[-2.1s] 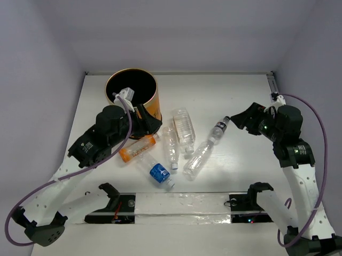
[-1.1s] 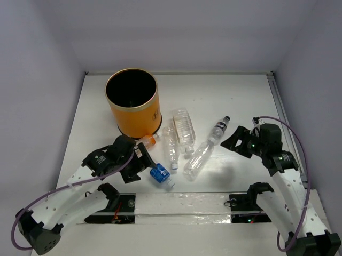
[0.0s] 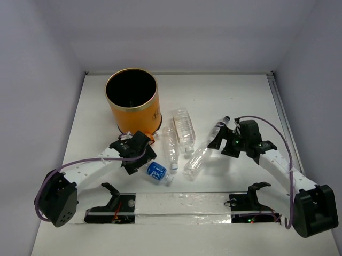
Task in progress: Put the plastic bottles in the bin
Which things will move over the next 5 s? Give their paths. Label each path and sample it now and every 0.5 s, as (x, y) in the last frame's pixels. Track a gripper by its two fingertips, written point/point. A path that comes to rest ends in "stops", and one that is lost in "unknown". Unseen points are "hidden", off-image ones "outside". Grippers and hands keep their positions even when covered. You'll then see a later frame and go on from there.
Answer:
blue-label bottle: (152, 169) (151, 169) (153, 163) (158, 139) (134, 71) (129, 96) (136, 101) hidden hidden (134, 108) (135, 107)
round clear bottle: (198, 159) (198, 159) (200, 160) (202, 161) (206, 143) (193, 99) (154, 73) (144, 86) (124, 100) (120, 100) (121, 101)
robot's left gripper: (137, 169)/(153, 158) (139, 170)/(153, 161) (144, 171)/(153, 165) (152, 133)/(162, 128) (120, 60)/(133, 53) (109, 78)/(129, 72) (98, 75)/(117, 65) (117, 112)/(132, 106) (149, 137)/(163, 135) (159, 142)/(175, 140) (159, 143)/(175, 142)
robot's right gripper: (207, 147)/(220, 152) (204, 145)/(216, 151) (203, 147)/(213, 152) (207, 146)/(215, 150) (212, 126)/(221, 129) (200, 79)/(209, 82) (159, 53)/(171, 54) (138, 73)/(156, 67) (181, 75)/(181, 75) (202, 123)/(207, 123) (213, 117)/(229, 122)

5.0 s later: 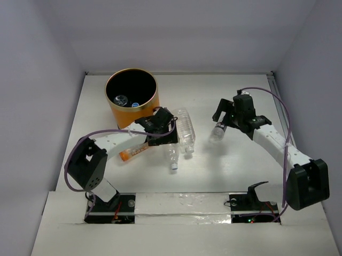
round clear bottle: (121, 101) (121, 101) (121, 101) hidden hidden (128, 95) hidden hidden hidden hidden hidden
slim clear bottle with white cap: (171, 148) (171, 148) (166, 151) (163, 97) (134, 80) (140, 93) (143, 97) (136, 97) (132, 99) (132, 100) (134, 98)
small Pepsi bottle with black cap: (219, 130) (221, 127) (221, 127) (225, 111) (214, 108) (178, 82) (149, 74) (132, 89) (130, 89) (130, 88) (133, 86)
robot's left gripper: (159, 144)/(175, 142) (162, 145)/(176, 143) (162, 150)/(173, 150) (160, 93)/(173, 92) (116, 62)/(129, 59) (106, 74)/(128, 66) (101, 78)/(121, 68) (125, 93)/(135, 90) (145, 126)/(151, 127) (140, 136)/(157, 139) (141, 129)/(158, 132)
robot's right gripper: (214, 117)/(230, 122) (213, 126)/(228, 130) (217, 128)/(226, 131) (220, 113)/(229, 116) (213, 111)/(221, 113) (178, 81)/(186, 81) (129, 69)/(139, 67) (145, 82)/(153, 80) (190, 113)/(190, 113) (200, 123)/(208, 124) (204, 126)/(212, 127)

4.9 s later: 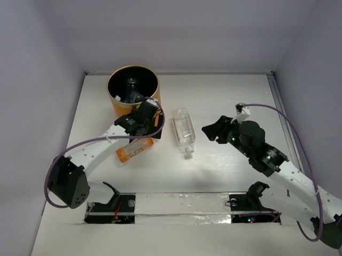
orange-label bottle: (137, 148) (137, 148) (137, 148) (137, 148) (137, 147) (137, 147) (137, 147) (136, 146) (136, 146) (128, 150) (131, 68)
robot's left gripper: (140, 131)/(157, 134) (145, 134)/(162, 135) (132, 153)/(150, 150) (132, 144)/(151, 147) (133, 150)/(150, 155) (158, 139)/(174, 142) (145, 110)/(147, 109) (108, 90)/(115, 86) (111, 100)/(120, 97) (109, 102)/(118, 99) (104, 92)/(113, 89)
robot's right gripper: (203, 127)/(211, 127) (208, 127)/(216, 128) (206, 127)/(214, 127) (209, 133)/(217, 133) (209, 137)/(218, 136) (199, 142)/(200, 142) (160, 147)/(163, 143) (124, 148)/(129, 131) (128, 153)/(131, 136) (124, 160)/(125, 151) (119, 67)/(128, 60)

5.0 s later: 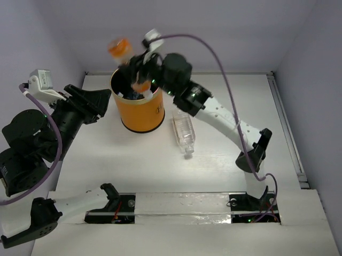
orange-label bottle: (131, 68) (127, 71) (126, 77) (125, 80) stops
large square clear bottle: (184, 130) (184, 130) (184, 130) (184, 130) (184, 130) (184, 130) (184, 130) (185, 129) (186, 128) (182, 112) (150, 52)
robot's left gripper: (104, 92)/(113, 89) (111, 99)/(119, 97) (114, 102)/(123, 99) (133, 103)/(137, 102) (183, 120)/(185, 120) (183, 125)/(202, 124) (179, 124)/(199, 121) (172, 122)/(191, 119) (174, 124)/(192, 122) (189, 112)/(204, 111) (148, 34)/(166, 27)
robot's right gripper: (119, 66)/(128, 60) (117, 57)/(126, 57) (117, 67)/(132, 67) (143, 68)/(144, 68) (217, 109)/(217, 109) (224, 130)/(239, 134) (218, 141)/(232, 141) (214, 146)/(227, 143) (211, 147)/(224, 143) (211, 146)/(224, 142) (211, 143)/(223, 139)

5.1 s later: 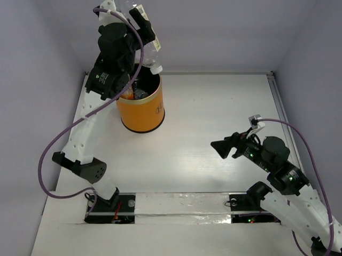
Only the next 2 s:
orange-label bottle: (123, 82) (123, 82) (118, 86) hidden (118, 87)
large square clear bottle: (142, 36) (139, 57) (139, 77) (143, 84) (144, 84)
robot's left gripper: (130, 31)/(149, 23) (128, 51)/(146, 47) (129, 75)/(151, 69) (130, 57)/(155, 49) (101, 69)/(123, 59)
robot's right gripper: (211, 143)/(223, 138) (212, 144)/(223, 140) (209, 142)/(221, 139) (205, 133)/(213, 132) (248, 97)/(260, 95)

